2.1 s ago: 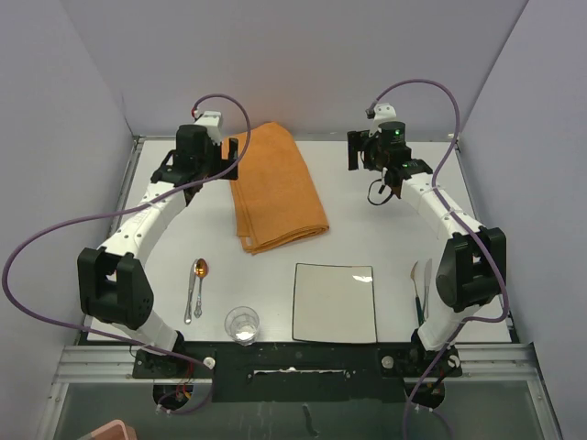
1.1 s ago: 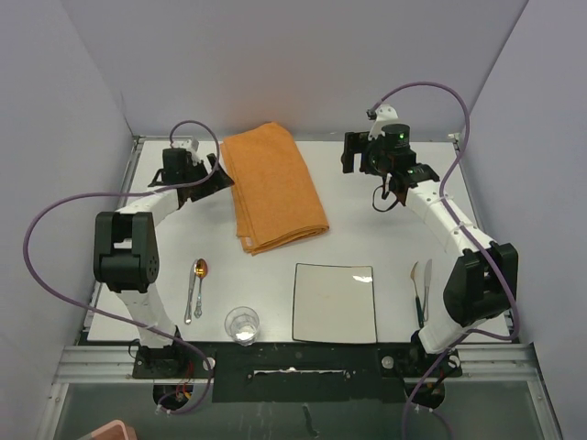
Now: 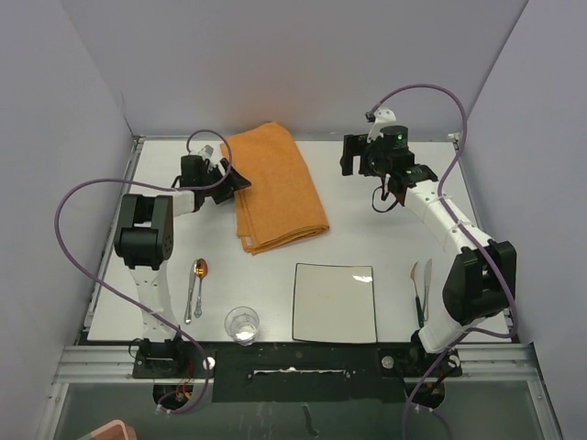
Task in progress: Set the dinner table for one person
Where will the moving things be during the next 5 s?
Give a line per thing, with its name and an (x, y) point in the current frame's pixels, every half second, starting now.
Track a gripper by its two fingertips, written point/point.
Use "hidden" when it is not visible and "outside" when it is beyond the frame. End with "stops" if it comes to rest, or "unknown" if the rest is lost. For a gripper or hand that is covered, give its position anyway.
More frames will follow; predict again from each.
orange cloth placemat: (275, 188) (280, 187) (275, 186) (265, 188) (283, 192) (309, 195) (314, 194) stops
robot's left gripper: (237, 193)/(250, 183) (251, 188)/(253, 187) (257, 154)/(259, 153) (253, 151)/(255, 150) (284, 137)/(286, 136) (326, 163)/(342, 158) (315, 137)/(324, 130) (266, 131)/(286, 125) (228, 158)/(249, 147) (245, 182)/(259, 169) (264, 194)/(276, 180)
robot's right gripper: (341, 162)/(373, 158) (334, 182)/(364, 180) (329, 191)/(358, 189) (323, 206)/(352, 202) (343, 175)/(376, 174) (359, 154)/(394, 154) (360, 152)/(395, 152) (316, 182)/(347, 176) (301, 194)/(330, 187) stops

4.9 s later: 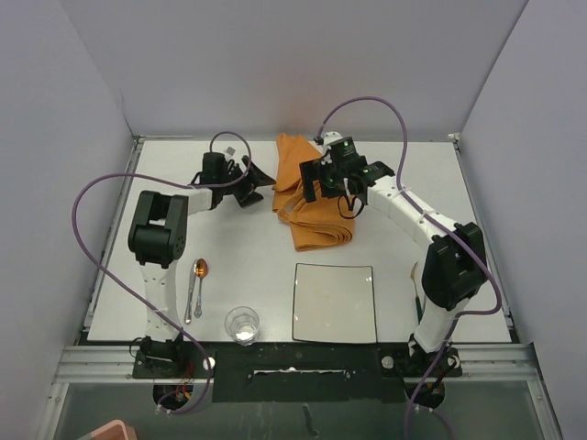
orange cloth placemat: (314, 194) (314, 194) (314, 194) (314, 193) (318, 192) (324, 193) (326, 193) (326, 193) (326, 193) (328, 193) (332, 193)
robot's left gripper: (262, 196)/(274, 181) (269, 194)/(280, 179) (279, 189)/(281, 186) (283, 176)/(283, 175) (310, 136)/(311, 135) (335, 159)/(336, 156) (337, 164)/(341, 150) (263, 164)/(284, 155) (271, 197)/(289, 185) (278, 219)/(288, 204) (308, 222)/(314, 207)
robot's right gripper: (304, 195)/(334, 187) (296, 202)/(326, 197) (291, 205)/(320, 200) (306, 217)/(336, 213) (333, 196)/(365, 195) (335, 197)/(368, 196) (334, 198)/(367, 196) (326, 202)/(357, 197) (326, 200)/(357, 194) (327, 198)/(358, 192) (334, 175)/(366, 173)

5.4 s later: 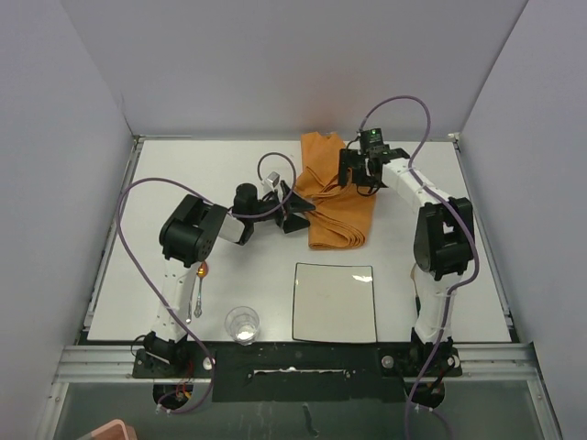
orange cloth placemat: (335, 192) (335, 192) (335, 192) (338, 194) (339, 195) (328, 194) (334, 194) (360, 197) stops
robot's left gripper: (309, 223)/(314, 207) (309, 223)/(311, 215) (305, 228)/(316, 219) (317, 233)/(323, 232) (323, 237)/(324, 236) (290, 230)/(292, 229) (261, 216)/(262, 215) (231, 206)/(232, 205) (247, 198)/(248, 197) (303, 175)/(304, 174) (317, 216)/(318, 216)
robot's right gripper: (341, 184)/(372, 185) (340, 187)/(370, 187) (341, 184)/(371, 185) (343, 183)/(373, 184) (351, 184)/(368, 184) (368, 187)/(371, 188) (378, 202)/(381, 203) (399, 198)/(412, 203) (389, 190)/(419, 200) (392, 168)/(421, 179) (392, 159)/(394, 160)

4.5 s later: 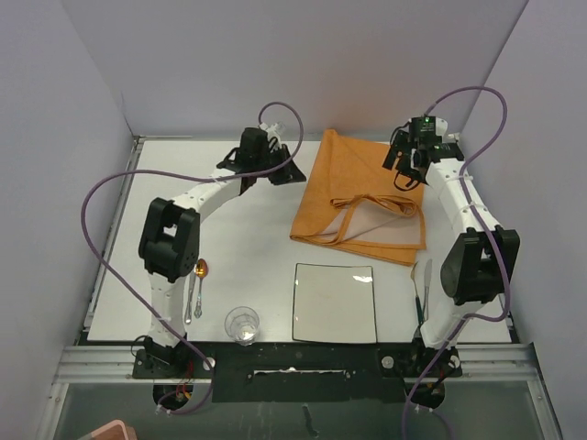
orange cloth placemat: (362, 198) (362, 198) (351, 203) (347, 204) (347, 204) (349, 204) (358, 204) (365, 204) stops
robot's left gripper: (304, 178)/(305, 178) (317, 219)/(318, 218) (298, 222)/(300, 222) (291, 222)/(292, 221) (289, 221)/(291, 221) (283, 221)/(285, 220) (279, 219)/(280, 219) (271, 222)/(273, 222) (275, 217)/(276, 216) (308, 181)/(310, 181) (310, 202)/(312, 201)
robot's right gripper: (391, 168)/(418, 178) (392, 158)/(394, 159) (354, 154)/(364, 156) (320, 189)/(345, 188) (324, 211)/(339, 208) (351, 206)/(355, 206) (367, 194)/(371, 195) (373, 184)/(394, 188) (371, 164)/(398, 170) (334, 179)/(359, 178) (341, 189)/(366, 187)

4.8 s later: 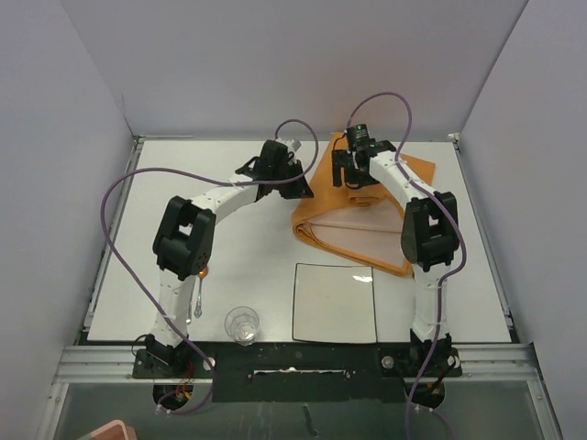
robot's left gripper: (311, 195)/(313, 195) (307, 213)/(309, 213) (305, 229)/(306, 229) (292, 242)/(294, 242) (283, 248)/(285, 249) (278, 243)/(280, 243) (275, 239)/(277, 240) (291, 217)/(293, 217) (314, 209)/(319, 209) (320, 227)/(324, 227) (315, 227)/(318, 227)
robot's right gripper: (339, 186)/(365, 184) (342, 197)/(367, 195) (361, 193)/(363, 193) (387, 182)/(389, 183) (401, 158)/(403, 159) (420, 150)/(422, 151) (417, 142)/(446, 148) (395, 158)/(398, 158) (405, 186)/(407, 186) (400, 186)/(403, 186) (386, 205)/(404, 208)

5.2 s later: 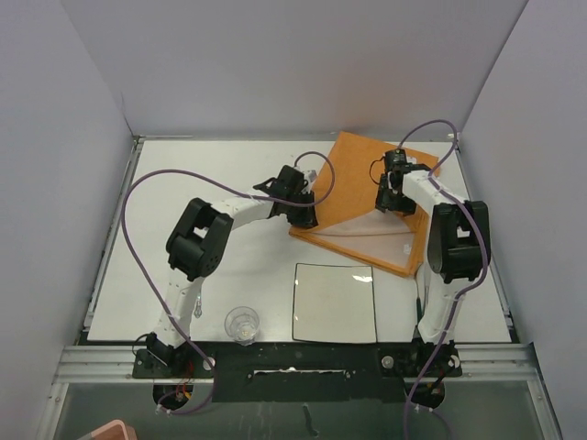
orange cloth placemat: (369, 203) (368, 203) (366, 203) (365, 203) (365, 203) (366, 205) (366, 205) (366, 205) (354, 202) (347, 203) (352, 209)
robot's left gripper: (314, 227)/(317, 227) (310, 225)/(312, 225) (304, 224)/(307, 223) (303, 223)/(306, 223) (303, 224)/(305, 224) (301, 224)/(304, 224) (296, 224)/(299, 224) (287, 213)/(290, 212) (263, 178)/(266, 178) (256, 188)/(259, 187) (256, 187)/(259, 186)
robot's right gripper: (386, 212)/(404, 214) (394, 220)/(397, 220) (389, 221)/(391, 221) (383, 223)/(386, 223) (385, 261)/(388, 261) (382, 256)/(401, 257) (378, 208)/(381, 208) (363, 220)/(365, 220) (343, 217)/(345, 217) (325, 213)/(327, 213) (340, 233)/(342, 233)

